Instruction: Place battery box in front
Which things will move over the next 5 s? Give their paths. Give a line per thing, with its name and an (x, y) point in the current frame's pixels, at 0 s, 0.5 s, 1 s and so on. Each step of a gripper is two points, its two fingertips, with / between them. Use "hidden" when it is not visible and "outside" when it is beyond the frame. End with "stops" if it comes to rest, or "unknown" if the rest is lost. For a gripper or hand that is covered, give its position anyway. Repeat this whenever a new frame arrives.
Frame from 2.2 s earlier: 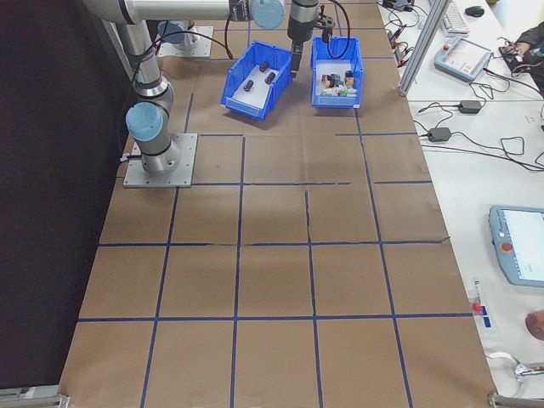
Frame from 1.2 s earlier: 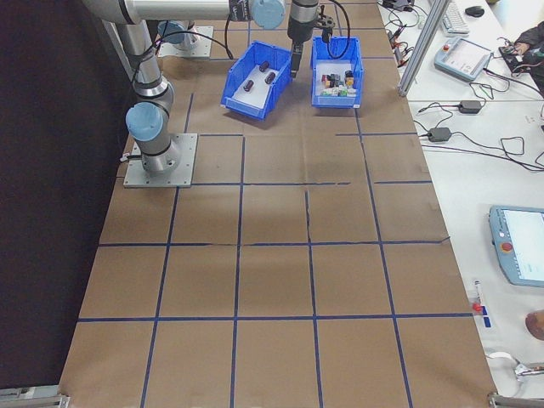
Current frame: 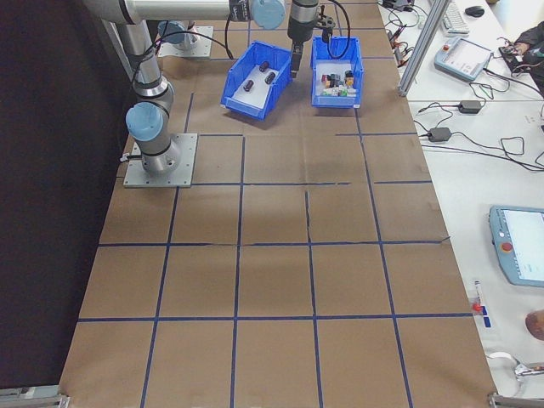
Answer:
robot's left gripper: outside outside/(271, 4) outside/(261, 9) (226, 16)/(246, 23) (218, 33)/(239, 38) (225, 45)/(244, 47) (235, 51)/(252, 53) (236, 57)/(252, 60) (237, 66)/(245, 69) (241, 68)/(242, 68) (243, 66)/(243, 66)
robot's right gripper: (295, 60)/(292, 77) (296, 59)/(294, 76) (300, 57)/(305, 74) (310, 49)/(326, 62) (327, 35)/(347, 43) (335, 31)/(356, 35) (326, 38)/(347, 42) (318, 43)/(338, 45) (308, 47)/(328, 50) (308, 51)/(327, 53) (305, 55)/(324, 57)

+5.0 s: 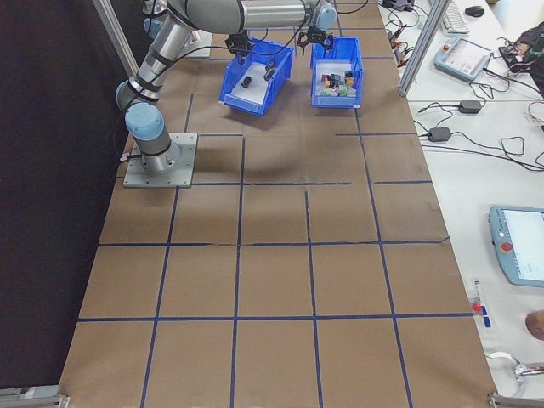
blue bin with black batteries: (256, 76) (255, 69) (256, 59) (263, 43) (272, 27) (300, 23) (317, 32) (329, 45) (341, 59) (343, 69) (342, 72)
blue bin with colourful push buttons: (337, 73) (337, 73) (339, 74) (348, 75) (354, 80) (346, 104) (335, 117) (323, 126) (311, 134) (307, 137) (298, 130)
robot's left gripper: (243, 66)/(243, 66) (240, 54)/(240, 54) (240, 40)/(240, 40) (246, 30)/(246, 30) (256, 18)/(256, 18) (272, 10)/(272, 10) (297, 18)/(298, 18) (316, 33)/(317, 33) (320, 53)/(325, 53) (314, 59)/(333, 57) (313, 44)/(333, 43)
robot's right gripper: (305, 55)/(324, 57) (312, 62)/(316, 62) (317, 61)/(317, 61) (328, 54)/(328, 54) (331, 66)/(331, 66) (319, 95)/(319, 95) (299, 114)/(299, 114) (288, 123)/(288, 123) (281, 124)/(281, 124) (278, 126)/(278, 126) (269, 124)/(269, 124)

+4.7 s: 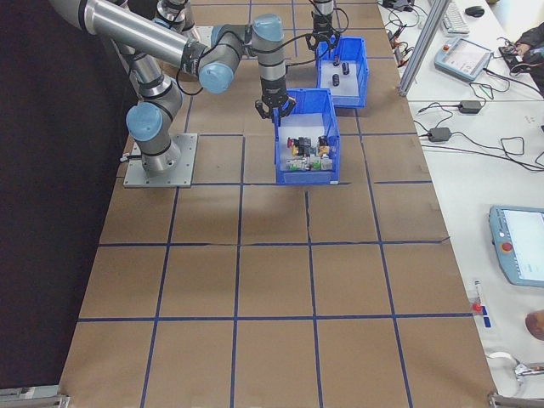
blue bin with colourful push buttons: (306, 137) (292, 125) (278, 113) (272, 103) (267, 94) (264, 92) stops
robot's left gripper: (314, 58)/(333, 56) (308, 29)/(328, 30) outside/(309, 3) outside outside outside stops
robot's right gripper: (277, 125)/(277, 125) (263, 120)/(263, 120) (254, 104)/(254, 104) (247, 93)/(247, 93) (245, 86)/(245, 86) (242, 83)/(242, 83) (232, 79)/(249, 78) (231, 78)/(251, 76) (233, 74)/(254, 73) (247, 73)/(264, 79) (263, 63)/(272, 77)

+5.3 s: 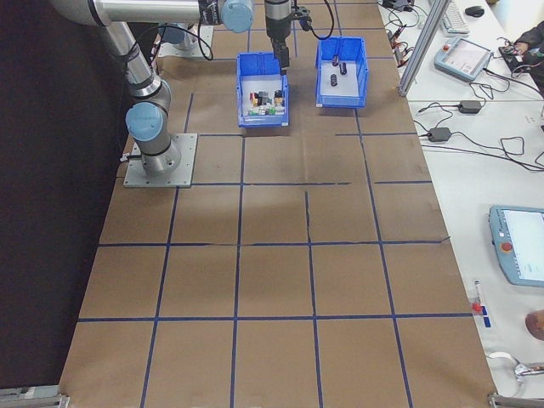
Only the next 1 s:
robot's right gripper: (275, 59)/(282, 74) (284, 67)/(284, 83) (283, 66)/(282, 84)

